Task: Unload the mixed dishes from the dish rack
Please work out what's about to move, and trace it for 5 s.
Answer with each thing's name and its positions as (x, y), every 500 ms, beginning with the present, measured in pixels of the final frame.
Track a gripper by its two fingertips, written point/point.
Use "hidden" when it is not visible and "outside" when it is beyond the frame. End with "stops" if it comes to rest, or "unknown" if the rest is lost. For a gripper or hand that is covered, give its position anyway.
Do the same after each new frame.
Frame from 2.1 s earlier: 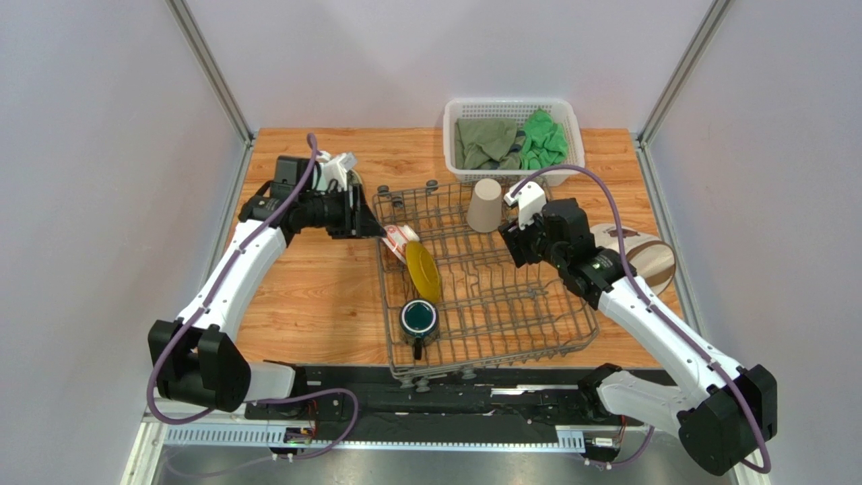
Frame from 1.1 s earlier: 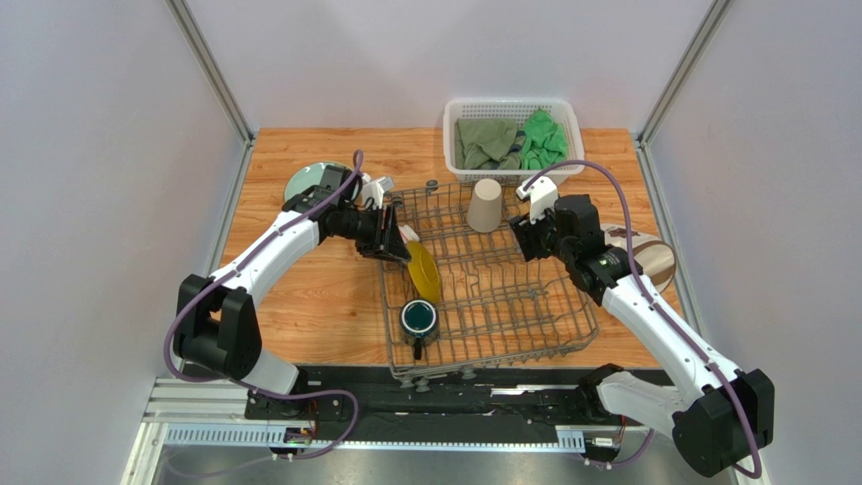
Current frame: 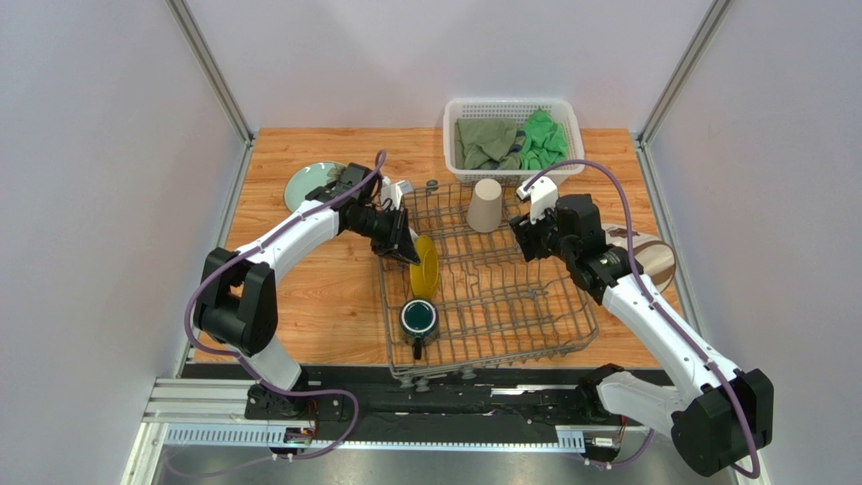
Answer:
yellow plate: (424, 267) (424, 258) (415, 235) (405, 209) hidden (313, 168) (319, 181) (322, 185) stops
robot's left gripper: (419, 263)/(420, 263) (422, 257)/(423, 257) (419, 245)/(419, 245) (385, 201)/(385, 201) (323, 179)/(323, 179) (325, 186)/(325, 186) (329, 198)/(329, 198) (333, 201)/(333, 201) (329, 205)/(330, 205) (327, 198)/(332, 204) (327, 192)/(337, 204)

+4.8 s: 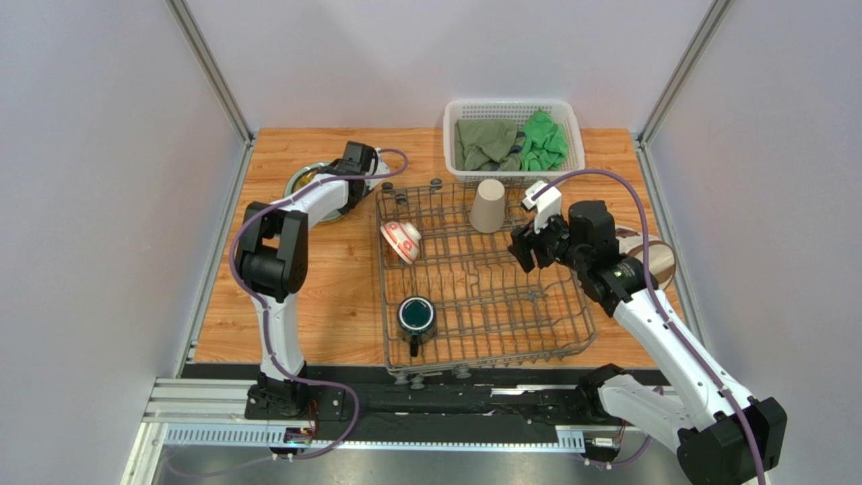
robot's left gripper: (327, 195)/(336, 205) (327, 184)/(339, 195) (315, 176)/(345, 198) (315, 200)/(345, 222) stops
robot's right gripper: (509, 248)/(530, 231) (507, 250)/(529, 231) (476, 268)/(502, 238) (431, 265)/(454, 233) (403, 265)/(428, 236) (394, 261)/(419, 233) (399, 257)/(424, 230) (404, 252)/(428, 226) (415, 234)/(434, 217) (421, 230)/(430, 221) (422, 219)/(422, 219)

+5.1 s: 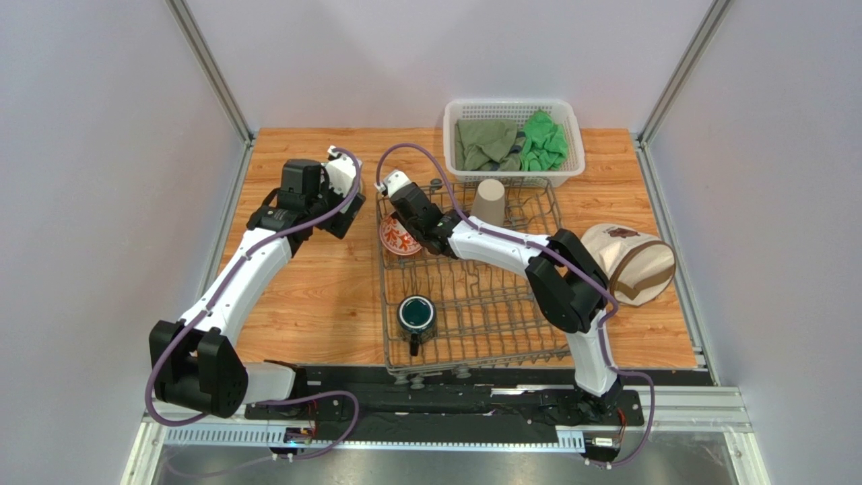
red and white patterned bowl: (401, 234) (417, 224) (414, 213) (404, 214) (403, 216) (393, 217) (380, 215) (316, 206) (292, 220) (287, 231) (284, 243)
robot's left gripper: (316, 199)/(347, 219) (325, 197)/(356, 217) (349, 198)/(374, 221) (375, 201)/(395, 223) (383, 201)/(391, 209) (383, 203)/(385, 205) (362, 196)/(363, 197) (292, 200)/(294, 201) (271, 226)/(273, 225) (268, 239)/(270, 238) (265, 252)/(266, 251)
robot's right gripper: (423, 219)/(423, 219) (437, 211)/(437, 211) (435, 198)/(435, 198) (424, 200)/(424, 200) (424, 202)/(424, 202) (417, 209)/(424, 204) (421, 206)/(436, 196) (425, 202)/(441, 192) (430, 200)/(451, 187) (457, 183)/(486, 171) (484, 179)/(520, 168)

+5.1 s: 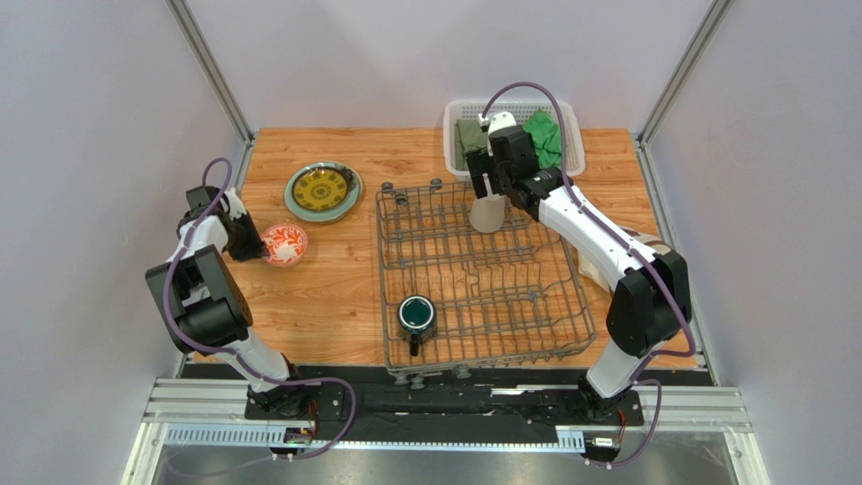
beige cup: (488, 205) (488, 205) (488, 205) (488, 205) (487, 205) (486, 206) (485, 207) (484, 207) (474, 205) (458, 203) (450, 203)
robot's left gripper: (266, 254)/(267, 253) (267, 256)/(269, 255) (266, 254)/(267, 253) (265, 251)/(267, 251) (263, 254)/(273, 247) (255, 250)/(274, 238) (246, 237)/(268, 228) (248, 235)/(271, 228) (284, 216)/(305, 223) (331, 208)/(348, 227) (374, 209)/(388, 237)
robot's right gripper: (483, 182)/(519, 171) (475, 196)/(510, 183) (473, 205)/(507, 192) (472, 205)/(504, 192) (474, 204)/(501, 193) (476, 203)/(498, 194) (476, 203)/(498, 194) (477, 206)/(498, 197) (473, 197)/(495, 189) (465, 197)/(484, 192) (471, 185)/(482, 186)

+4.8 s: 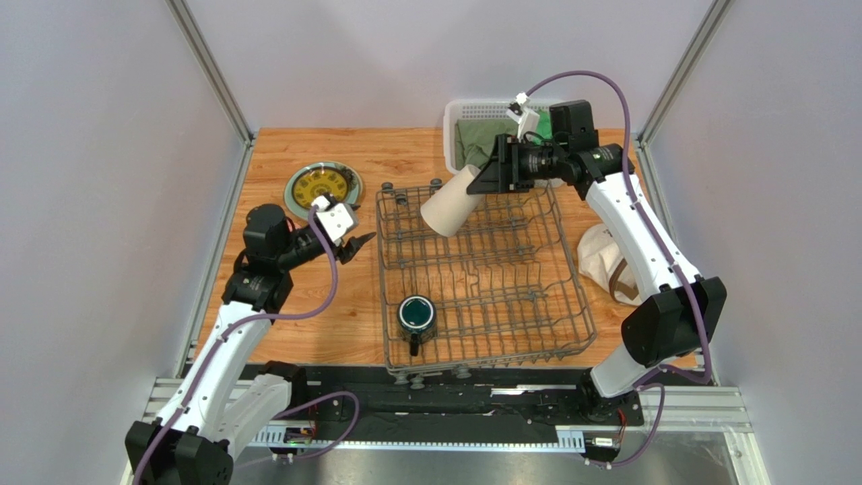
beige cup: (453, 201) (447, 207) (451, 221) (476, 289) (484, 324) (481, 329) (481, 329) (481, 329) (480, 329) (483, 298) (488, 268)
robot's left gripper: (361, 207)/(376, 233) (390, 193)/(404, 222) (403, 200)/(416, 230) (427, 210)/(438, 242) (414, 206)/(428, 236) (396, 203)/(413, 232) (394, 213)/(410, 242) (392, 217)/(408, 245) (390, 220)/(406, 248) (385, 217)/(402, 245) (390, 192)/(406, 220)
robot's right gripper: (469, 189)/(483, 189) (470, 194)/(479, 196) (472, 193)/(479, 194) (474, 199)/(478, 200) (481, 247)/(499, 234) (504, 295)/(522, 276) (501, 312)/(512, 294) (495, 317)/(503, 304) (495, 315)/(497, 312) (493, 295)/(493, 295) (499, 271)/(499, 271)

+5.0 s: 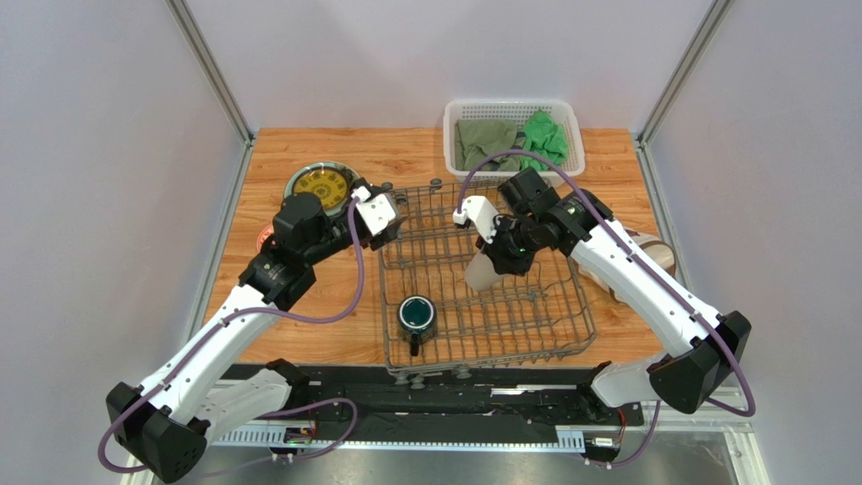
beige cup: (489, 265) hidden hidden hidden hidden hidden hidden (444, 253) (440, 253) (426, 249) (409, 243)
robot's left gripper: (391, 190)/(407, 218) (396, 191)/(408, 220) (403, 192)/(409, 223) (422, 210)/(424, 238) (433, 219)/(434, 247) (429, 231)/(430, 256) (430, 234)/(432, 257) (444, 245)/(444, 245) (441, 243)/(441, 243) (431, 235)/(431, 235) (395, 215)/(395, 215)
robot's right gripper: (498, 271)/(498, 271) (483, 274)/(483, 273) (465, 283)/(465, 282) (448, 285)/(448, 285) (446, 285)/(446, 284) (446, 285)/(446, 285) (447, 283)/(446, 283) (443, 280)/(443, 279) (451, 288)/(449, 267) (462, 280)/(461, 249) (488, 254)/(496, 222)

